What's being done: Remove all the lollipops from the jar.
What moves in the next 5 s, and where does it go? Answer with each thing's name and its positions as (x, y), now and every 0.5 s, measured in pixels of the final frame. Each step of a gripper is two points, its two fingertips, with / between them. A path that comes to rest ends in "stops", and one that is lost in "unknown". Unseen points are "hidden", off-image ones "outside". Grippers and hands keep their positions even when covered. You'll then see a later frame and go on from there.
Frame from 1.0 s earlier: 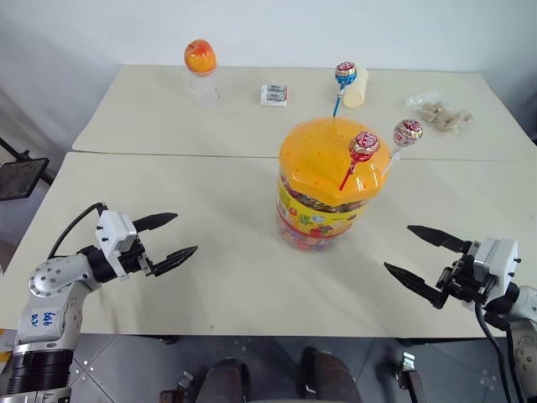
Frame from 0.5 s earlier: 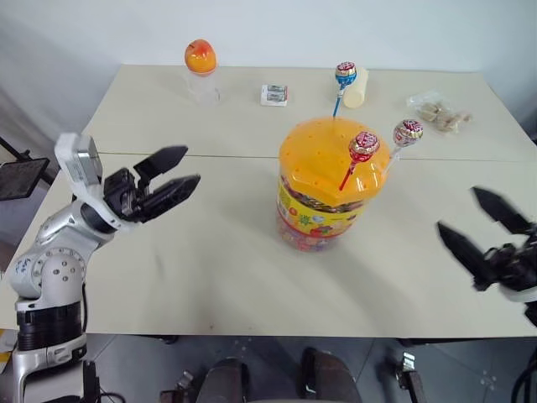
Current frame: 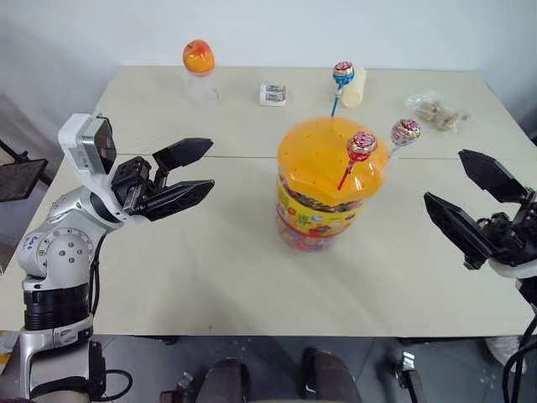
pink lollipop with white stick: (403, 141) (403, 141) (413, 137) (445, 110) (448, 175) (451, 240) (456, 281) (455, 280) (456, 281) (451, 275) (443, 291)
red lollipop: (359, 156) (359, 156) (361, 157) (359, 160) (359, 160) (359, 160) (374, 152) (417, 113) (478, 96) (457, 237) (444, 240)
blue lollipop: (343, 84) (343, 84) (346, 84) (348, 86) (348, 86) (348, 86) (354, 86) (353, 86) (355, 86) (346, 84) (343, 83)
left gripper: (213, 142)/(215, 181) (221, 139)/(221, 179) (229, 140)/(227, 179) (233, 145)/(230, 186) (222, 152)/(219, 191) (211, 158)/(207, 195) (201, 166)/(198, 202) (214, 170)/(206, 211) (233, 181)/(223, 229) (248, 202)/(242, 254) (234, 159)/(236, 206)
right gripper: (459, 151)/(425, 194) (427, 147)/(397, 191) (405, 145)/(379, 170) (426, 113)/(421, 118) (416, 128)/(406, 149) (405, 143)/(391, 180) (382, 152)/(363, 194) (402, 125)/(390, 146) (450, 113)/(444, 119) (458, 244)/(455, 249) (468, 176)/(443, 201)

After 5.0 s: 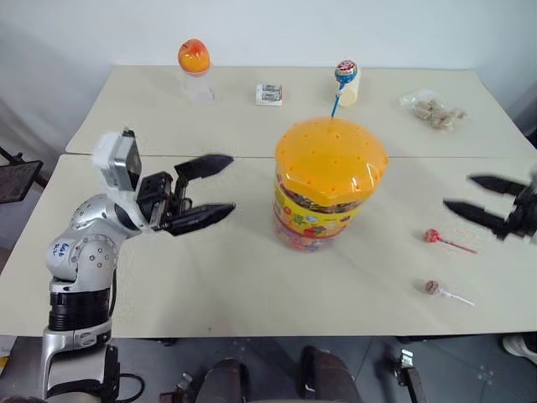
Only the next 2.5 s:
pink lollipop with white stick: (443, 291) (453, 320) (444, 304) stops
blue lollipop: (343, 83) (355, 84) (343, 83) (382, 15) (443, 206) (423, 269)
left gripper: (234, 159)/(236, 206) (203, 110)/(201, 133) (215, 127)/(213, 153) (220, 129)/(219, 161) (246, 192)/(241, 241) (232, 202)/(236, 247)
right gripper: (468, 176)/(443, 201) (383, 82)/(364, 104) (338, 91)/(326, 100) (379, 13)/(374, 18) (443, 207)/(439, 211) (457, 210)/(441, 243)

